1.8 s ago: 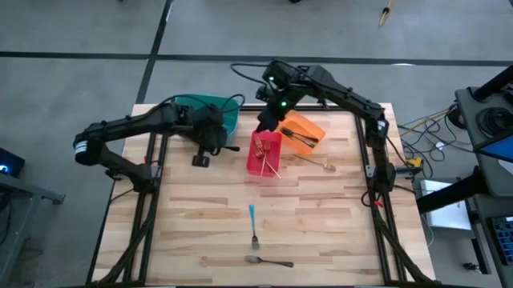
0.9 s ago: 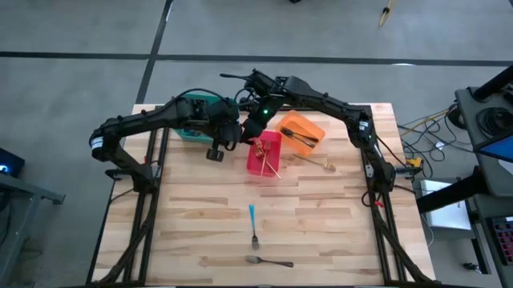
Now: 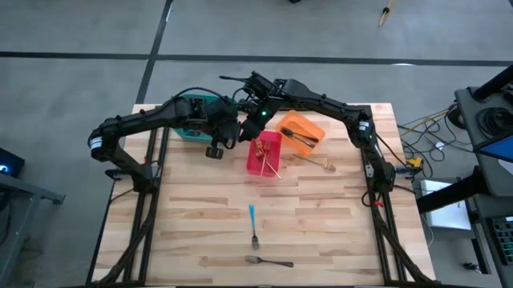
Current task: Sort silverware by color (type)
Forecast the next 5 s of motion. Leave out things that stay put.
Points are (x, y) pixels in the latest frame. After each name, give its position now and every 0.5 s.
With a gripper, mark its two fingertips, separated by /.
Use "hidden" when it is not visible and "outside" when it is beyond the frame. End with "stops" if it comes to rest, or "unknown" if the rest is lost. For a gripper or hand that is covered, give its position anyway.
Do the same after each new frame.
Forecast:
black-handled fork: (233, 138) (241, 134) (248, 129) (259, 123) (277, 114) (285, 119) (294, 125) (303, 131) stops
robot's left gripper: (233, 136)/(233, 136) (231, 133)/(231, 137) (224, 120)/(224, 128) (209, 99)/(212, 107) (204, 96)/(207, 104) (208, 97)/(211, 105) stops
robot's right gripper: (239, 143)/(239, 142) (238, 141)/(238, 141) (241, 135)/(241, 135) (270, 127)/(270, 127) (283, 118)/(283, 118) (299, 128)/(299, 128) (306, 136)/(306, 136) (304, 136)/(304, 136) (303, 134)/(304, 134) (302, 134)/(306, 135) (304, 134)/(310, 136)

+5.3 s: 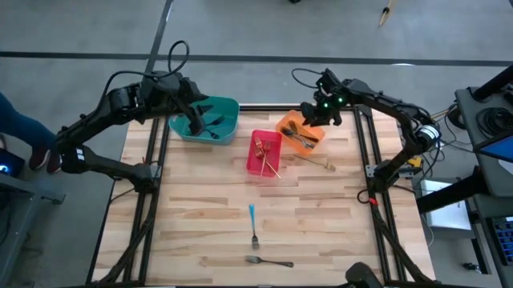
robot's left gripper: (208, 98)/(212, 105) (202, 120)/(206, 125) (207, 160)/(209, 167) (211, 195)/(213, 203) (213, 188)/(215, 196) (212, 184)/(213, 193) (212, 183)/(214, 191) (212, 182)/(214, 191) (212, 182)/(214, 191) (202, 173)/(203, 181) (186, 138)/(188, 146)
robot's right gripper: (303, 125)/(309, 127) (295, 109)/(300, 110) (275, 134)/(280, 133) (269, 190)/(275, 187) (257, 218)/(262, 213) (266, 224)/(259, 220) (253, 227)/(246, 224) (253, 225)/(250, 223) (252, 223)/(252, 223) (248, 204)/(248, 204) (258, 188)/(258, 188)

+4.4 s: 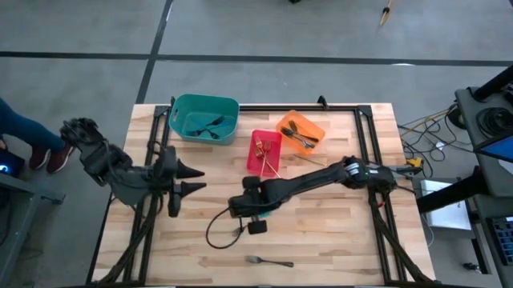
robot's left gripper: (205, 175)/(206, 184) (189, 147)/(191, 155) (185, 101)/(190, 106) (225, 78)/(229, 80) (226, 77)/(230, 78) (213, 68)/(216, 71) (201, 64)/(203, 67) (208, 84)/(209, 86) (223, 131)/(225, 134) (218, 135)/(220, 138) (217, 134)/(219, 137)
robot's right gripper: (248, 207)/(248, 207) (255, 192)/(255, 192) (267, 160)/(267, 160) (275, 132)/(275, 132) (278, 113)/(278, 113) (253, 103)/(253, 103) (244, 105)/(244, 105) (257, 133)/(257, 133) (253, 194)/(253, 194) (248, 215)/(248, 215) (248, 226)/(246, 220)

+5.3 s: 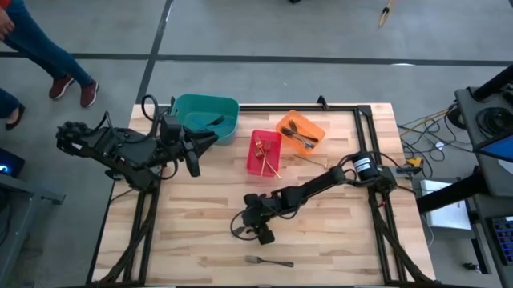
blue-handled fork: (251, 223) (247, 206) (242, 177) (236, 130) (228, 99) (220, 84) (218, 92) (215, 98) stops
robot's left gripper: (215, 132)/(217, 136) (213, 131)/(215, 135) (196, 123)/(198, 126) (184, 117)/(186, 121) (176, 99)/(179, 102) (168, 70)/(172, 72) (176, 79)/(180, 81) (203, 90)/(206, 92) (200, 86)/(205, 90) (201, 89)/(206, 93) (204, 92)/(205, 93)
robot's right gripper: (248, 231)/(245, 223) (250, 226)/(250, 226) (237, 184)/(237, 184) (235, 129)/(235, 129) (229, 86)/(229, 85) (216, 80)/(216, 80) (214, 94)/(214, 94) stops

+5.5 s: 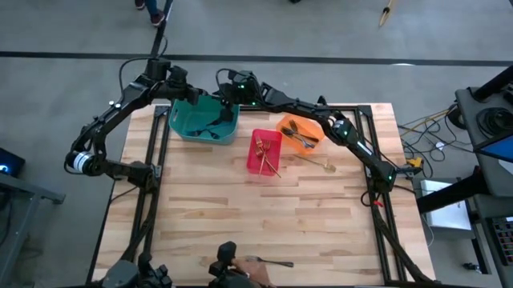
blue-handled fork: (212, 99) (210, 104) (209, 108) (207, 114) (207, 117) (207, 118) (205, 119) (204, 121) (205, 125) stops
robot's left gripper: (202, 92)/(202, 92) (200, 95)/(200, 95) (198, 99)/(198, 99) (193, 104)/(193, 104) (194, 106)/(194, 106) (193, 108)/(193, 108) (191, 108)/(191, 108) (192, 110)/(192, 110) (191, 111)/(193, 110) (188, 114)/(193, 114) (198, 111)/(201, 112)
robot's right gripper: (213, 95)/(213, 93) (215, 93)/(216, 90) (232, 70)/(233, 68) (248, 89)/(249, 88) (273, 116)/(274, 115) (255, 99)/(256, 97) (252, 94)/(253, 93) (256, 100)/(257, 98) (256, 100)/(257, 98) (256, 100)/(257, 98) (282, 105)/(283, 104)

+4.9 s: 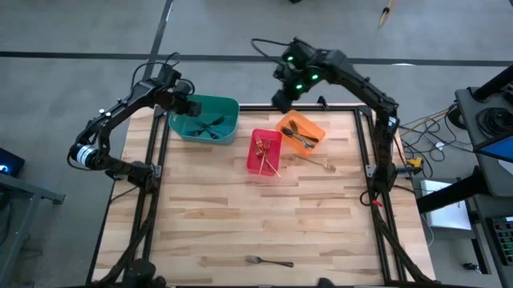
robot's left gripper: (196, 112)/(199, 113) (202, 105)/(205, 108) (206, 106)/(208, 110) (210, 111)/(212, 114) (209, 118)/(211, 123) (205, 119)/(207, 125) (212, 102)/(214, 107) (219, 92)/(221, 96) (213, 94)/(215, 99) (207, 99)/(209, 103) (211, 91)/(214, 94)
robot's right gripper: (272, 104)/(273, 103) (285, 99)/(286, 98) (276, 71)/(277, 69) (288, 59)/(289, 58) (289, 56)/(291, 55) (289, 55)/(290, 54) (287, 61)/(289, 60) (283, 107)/(284, 107) (278, 138)/(279, 137) (304, 145)/(304, 144) (319, 163)/(319, 163)

